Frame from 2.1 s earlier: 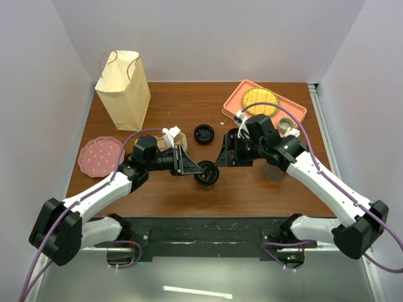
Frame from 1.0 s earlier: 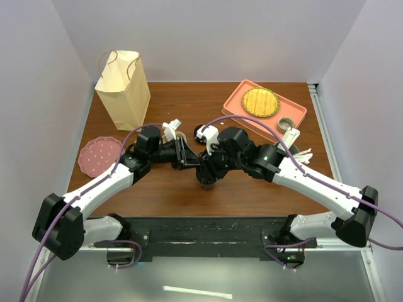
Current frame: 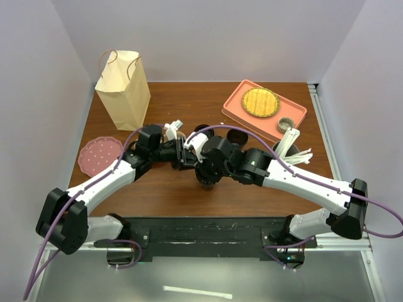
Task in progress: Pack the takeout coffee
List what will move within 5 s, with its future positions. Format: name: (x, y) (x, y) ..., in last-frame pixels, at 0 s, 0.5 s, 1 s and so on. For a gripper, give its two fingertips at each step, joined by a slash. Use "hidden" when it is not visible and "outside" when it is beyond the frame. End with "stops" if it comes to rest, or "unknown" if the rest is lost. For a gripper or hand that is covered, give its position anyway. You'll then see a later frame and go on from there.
robot's left gripper: (201, 165)/(204, 164) (197, 159)/(205, 154) (160, 153)/(176, 146) (148, 158)/(166, 151) stops

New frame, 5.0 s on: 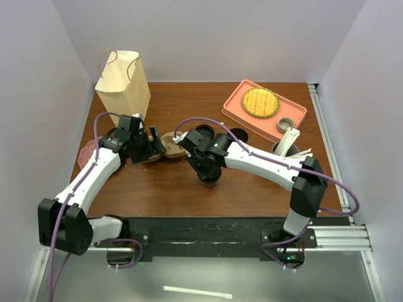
robot's left gripper: (148, 158)/(165, 151) (148, 158)/(165, 151) (148, 158)/(165, 152) (161, 160)/(176, 156) (184, 165)/(196, 165) (188, 169)/(198, 168) (185, 169)/(196, 169) (184, 167)/(196, 167) (188, 170)/(198, 169) (191, 169)/(200, 168) (191, 165)/(200, 165)
robot's right gripper: (202, 174)/(203, 174) (202, 175)/(204, 173) (204, 174)/(206, 172) (211, 158)/(224, 154) (215, 166)/(229, 163) (213, 172)/(224, 170) (211, 172)/(218, 171) (210, 172)/(217, 173) (209, 170)/(216, 172) (209, 169)/(220, 171) (211, 163)/(220, 164)

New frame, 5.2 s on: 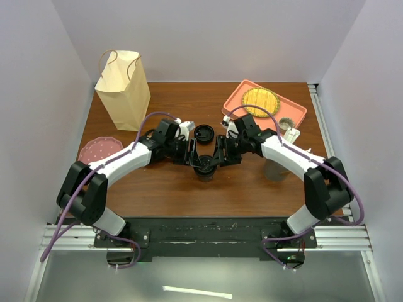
robot's left gripper: (191, 164)/(200, 165) (191, 164)/(200, 165) (192, 164)/(200, 165) (192, 164)/(200, 165) (191, 163)/(200, 164) (190, 162)/(200, 163) (194, 160)/(202, 161) (196, 159)/(204, 162) stops
robot's right gripper: (211, 165)/(220, 165) (209, 164)/(216, 164) (211, 164)/(215, 164) (212, 166)/(215, 166) (212, 166)/(215, 167) (205, 169)/(208, 171) (205, 168)/(212, 171) (216, 159)/(221, 160) (215, 165)/(219, 166) (216, 168)/(217, 168) (216, 170)/(217, 170)

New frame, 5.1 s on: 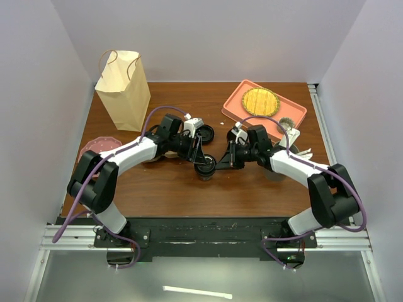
robot's right gripper: (217, 170)/(217, 170) (217, 166)/(219, 167) (221, 155)/(224, 156) (221, 161)/(224, 161) (220, 155)/(223, 155) (219, 159)/(221, 159) (220, 161)/(221, 161) (219, 159)/(221, 159) (222, 159)/(226, 160) (222, 169)/(225, 170) (220, 171)/(223, 172)

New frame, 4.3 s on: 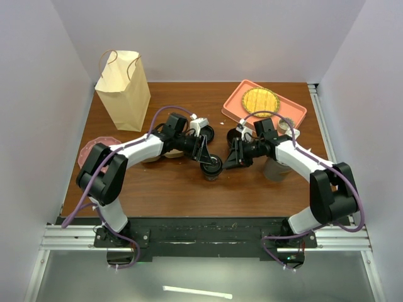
robot's left gripper: (204, 163)/(210, 165) (204, 163)/(210, 165) (204, 163)/(210, 165) (205, 164)/(210, 165) (204, 164)/(210, 164) (203, 164)/(210, 164) (203, 164)/(210, 164) (200, 163)/(210, 163) (199, 164)/(209, 163) (198, 165)/(207, 164) (194, 154)/(201, 154)
robot's right gripper: (223, 167)/(226, 168) (221, 171)/(224, 172) (220, 171)/(222, 172) (221, 174)/(222, 174) (222, 165)/(228, 168) (214, 161)/(223, 164) (214, 164)/(221, 166) (214, 165)/(219, 166) stops

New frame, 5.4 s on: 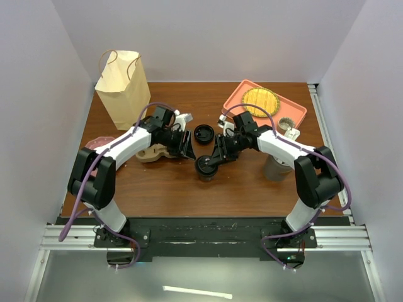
robot's left gripper: (188, 157)/(195, 158) (187, 161)/(194, 162) (187, 161)/(194, 163) (187, 162)/(193, 163) (190, 162)/(195, 164) (194, 164)/(195, 164) (194, 166)/(195, 166) (190, 163)/(196, 164) (190, 162)/(196, 163) (190, 161)/(197, 162) (192, 155)/(201, 156)
robot's right gripper: (210, 165)/(215, 165) (210, 166)/(215, 166) (209, 166)/(214, 166) (209, 166)/(214, 166) (209, 166)/(214, 166) (209, 167)/(213, 167) (209, 167)/(213, 168) (209, 167)/(213, 167) (209, 165)/(214, 165) (207, 158)/(217, 159) (214, 146)/(225, 147)

